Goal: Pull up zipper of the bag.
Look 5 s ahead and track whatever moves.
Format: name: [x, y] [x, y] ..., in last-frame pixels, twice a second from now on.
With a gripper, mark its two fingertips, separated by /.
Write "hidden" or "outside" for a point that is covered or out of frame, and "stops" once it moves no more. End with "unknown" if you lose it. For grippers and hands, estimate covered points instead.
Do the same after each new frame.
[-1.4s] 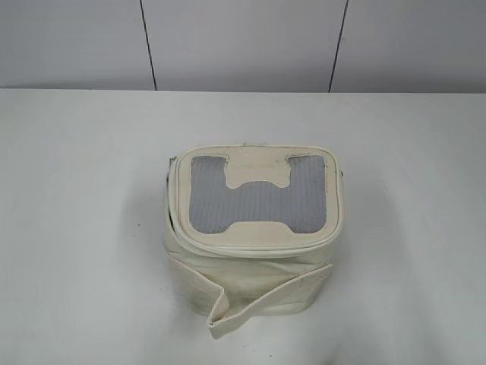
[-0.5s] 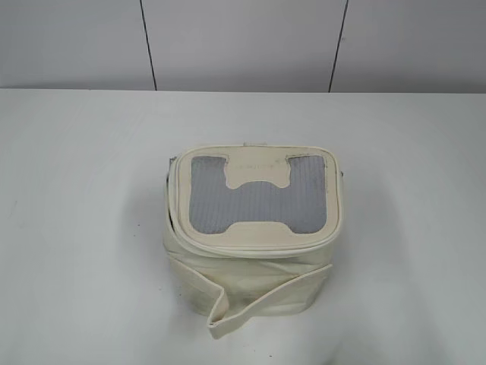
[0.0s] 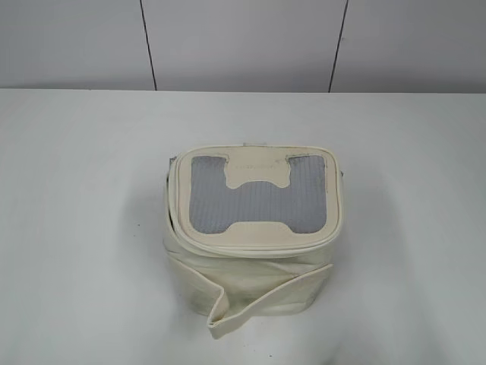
robot's left gripper: outside outside outside outside [33, 135]/[46, 134] [69, 143]/[84, 142] [119, 151]/[133, 157] [122, 145]/[136, 152] stops
robot's right gripper: outside outside outside outside [471, 116]/outside [353, 79]/[371, 63] [244, 105]/[257, 85] [220, 138]/[232, 120] [216, 157]/[227, 139] [215, 164]/[224, 151] [217, 160]/[218, 158]

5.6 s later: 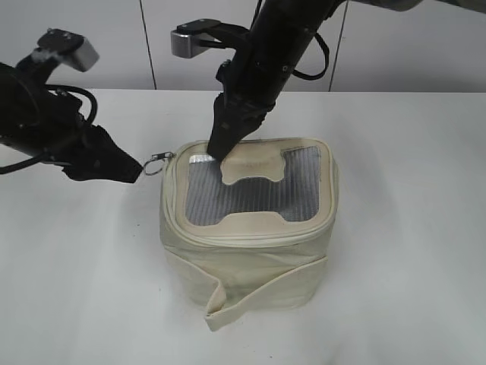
metal ring zipper pull: [156, 163] [158, 162] [157, 166] [157, 181] [153, 187] [150, 202] [156, 225] [193, 260] [257, 261] [297, 254] [271, 264]
robot's left gripper: [121, 161]/[137, 173] [142, 151]/[158, 165] [151, 171]/[151, 171] [151, 195]/[151, 195] [141, 203]/[141, 203] [140, 219]/[140, 219] [132, 225]/[132, 225] [167, 290]/[167, 290] [266, 309]/[266, 309] [311, 291]/[311, 291] [264, 311]/[277, 332]

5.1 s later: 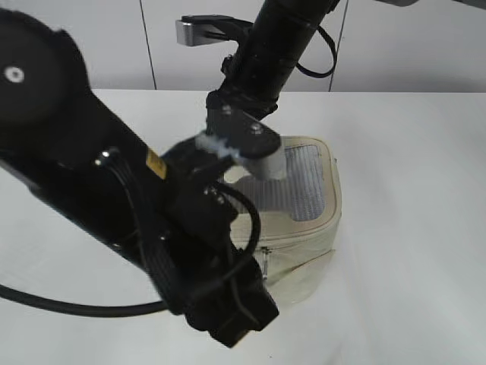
cream fabric bag with mesh lid: [253, 224] [253, 224] [253, 224] [253, 224] [253, 224] [253, 224] [253, 225] [254, 226] [254, 227] [251, 228] [243, 234]
metal ring zipper pull: [265, 267] [265, 269] [266, 271] [265, 270] [265, 270] [265, 270] [265, 271] [266, 270] [268, 268] [260, 276] [243, 297]
robot's left gripper: [250, 294]/[270, 327] [174, 200]/[197, 225] [178, 116]/[200, 133] [249, 96]/[266, 111] [288, 116]/[303, 129] [296, 127]/[311, 138] [294, 117]/[310, 129] [296, 143]/[310, 157] [298, 152]/[301, 155] [297, 150]/[300, 153] [290, 161]/[292, 164]
robot's right gripper: [212, 151]/[228, 141] [225, 130]/[248, 119] [305, 71]/[329, 67] [363, 126]/[389, 124] [393, 157]/[424, 155] [397, 156]/[428, 155] [397, 156]/[428, 155] [398, 156]/[428, 155] [394, 155]/[422, 154] [378, 151]/[404, 151] [377, 184]/[399, 186]

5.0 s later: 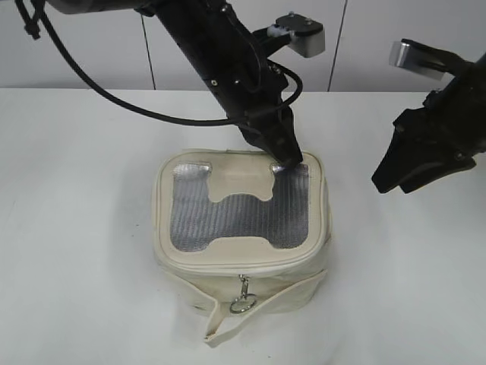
metal ring zipper pull: hidden hidden hidden hidden hidden hidden hidden hidden hidden [344, 201] [345, 216]
robot's right gripper: [380, 183]/[402, 185] [348, 203]/[364, 200] [326, 213]/[341, 207] [319, 202]/[329, 198] [331, 203]/[331, 203] [340, 219]/[348, 216] [332, 210]/[351, 201] [313, 207]/[330, 194] [311, 197]/[311, 197] [341, 208]/[342, 207] [357, 222]/[358, 221]

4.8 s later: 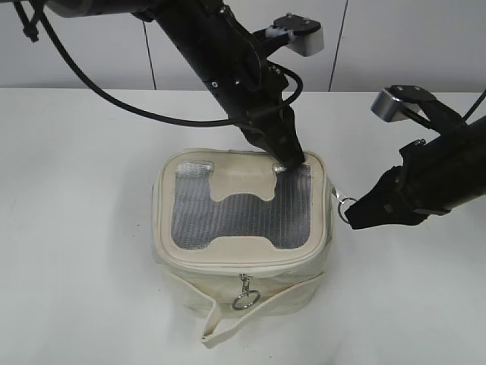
metal ring zipper pull: [345, 206] [343, 238] [334, 279] hidden hidden hidden [257, 292] stops
robot's left gripper: [295, 158]/[297, 161] [299, 156]/[301, 159] [302, 157]/[304, 160] [301, 159]/[304, 162] [301, 162]/[303, 165] [303, 137]/[315, 146] [225, 61]/[241, 70] [96, 27]/[117, 37] outside outside outside
robot's right gripper: [354, 220]/[354, 219] [354, 259]/[355, 259] [354, 297]/[355, 296] [252, 332]/[252, 331] [217, 322]/[219, 318] [222, 325]/[258, 278] [295, 238]/[337, 217] [422, 204]/[471, 197] outside outside outside

